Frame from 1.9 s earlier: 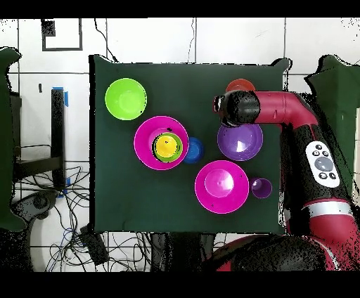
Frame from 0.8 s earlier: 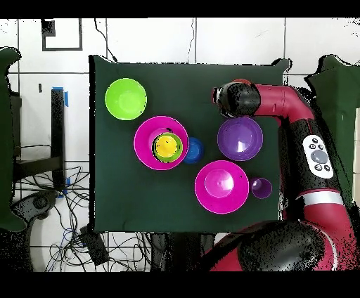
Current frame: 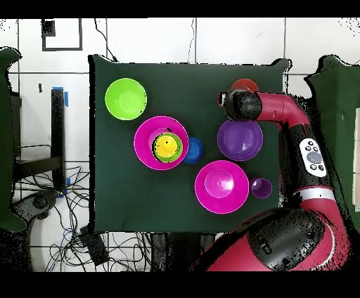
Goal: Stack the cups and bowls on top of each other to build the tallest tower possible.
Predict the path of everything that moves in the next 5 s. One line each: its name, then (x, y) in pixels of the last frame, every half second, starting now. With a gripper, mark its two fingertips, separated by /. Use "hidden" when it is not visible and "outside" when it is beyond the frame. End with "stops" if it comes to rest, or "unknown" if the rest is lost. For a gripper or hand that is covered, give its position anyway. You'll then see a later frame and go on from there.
orange bowl: (244, 93) (240, 98) (214, 111) (191, 118) hidden hidden hidden hidden hidden hidden (170, 171)
gripper: (228, 97)/(228, 96) (226, 97)/(226, 97) (205, 118)/(205, 118) (181, 128)/(181, 128) (176, 145)/(176, 145) (174, 164)/(174, 164) (164, 169)/(164, 169) (155, 170)/(155, 170) (159, 167)/(159, 167) (161, 166)/(161, 166) (158, 169)/(158, 169)

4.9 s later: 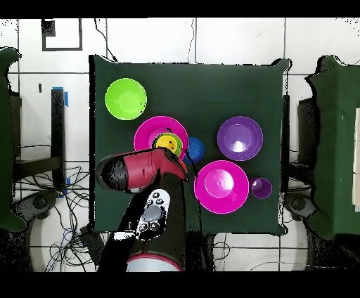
orange bowl: (170, 171) (168, 171) (166, 169) hidden hidden hidden (163, 136) (164, 135) (166, 134) (168, 138) hidden
gripper: (158, 169)/(158, 169) (158, 170)/(158, 170) (157, 167)/(157, 167) (154, 150)/(154, 150) (151, 132)/(151, 132) (151, 128)/(151, 128) (152, 124)/(152, 124) (154, 124)/(154, 124) (156, 126)/(156, 126) (158, 130)/(158, 130) (157, 135)/(157, 135)

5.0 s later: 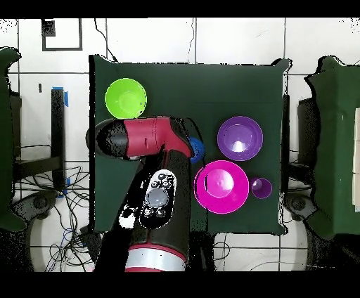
gripper: (157, 135)/(157, 135) (157, 140)/(157, 140) (155, 142)/(155, 142) (153, 141)/(153, 141) (153, 141)/(153, 141) (154, 141)/(154, 141) (150, 140)/(161, 144) (153, 140)/(163, 145) (150, 146)/(161, 151) (150, 146)/(162, 152) (180, 137)/(192, 144)

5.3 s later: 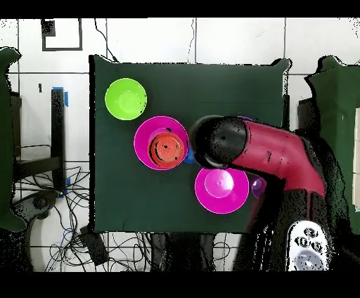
small purple cup: (261, 188) (261, 188) (261, 188) hidden (261, 188) (261, 188) (261, 188) (261, 188) (261, 189) (259, 193) (259, 197)
gripper: (206, 138)/(218, 145) (261, 154)/(273, 158) (262, 172)/(273, 177) (239, 183)/(250, 187) (238, 187)/(249, 189) (238, 194)/(248, 196) (246, 188)/(257, 189) (256, 178)/(267, 180) (262, 176)/(272, 177) (252, 180)/(262, 181) (253, 184)/(263, 186)

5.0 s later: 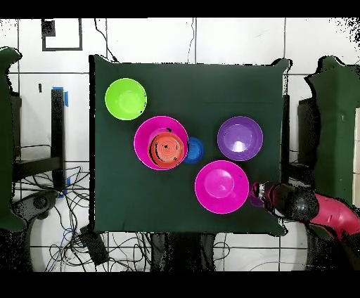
gripper: (254, 185)/(264, 187) (267, 189)/(278, 190) (272, 188)/(283, 189) (264, 197)/(274, 198) (260, 202)/(271, 203) (258, 205)/(269, 206) (256, 205)/(267, 205) (259, 202)/(270, 202) (262, 199)/(273, 199) (263, 194)/(273, 194) (254, 190)/(264, 190)

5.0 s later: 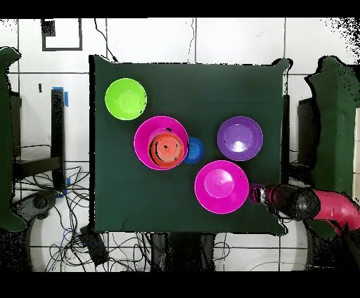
small purple cup: (258, 193) (255, 194) (254, 190) (249, 183) (240, 169) (209, 157) (200, 159) (195, 165) (178, 161) (171, 158) (172, 152)
large pink bowl: (222, 187) (218, 188) (211, 186) stops
gripper: (254, 190)/(263, 189) (256, 189)/(259, 188) (259, 188)/(259, 188) (269, 178)/(269, 178) (246, 163)/(246, 163) (219, 155)/(219, 155) (217, 161)/(217, 161) (210, 162)/(210, 162) (192, 160)/(192, 160) (188, 155)/(188, 155) (187, 150)/(187, 150)

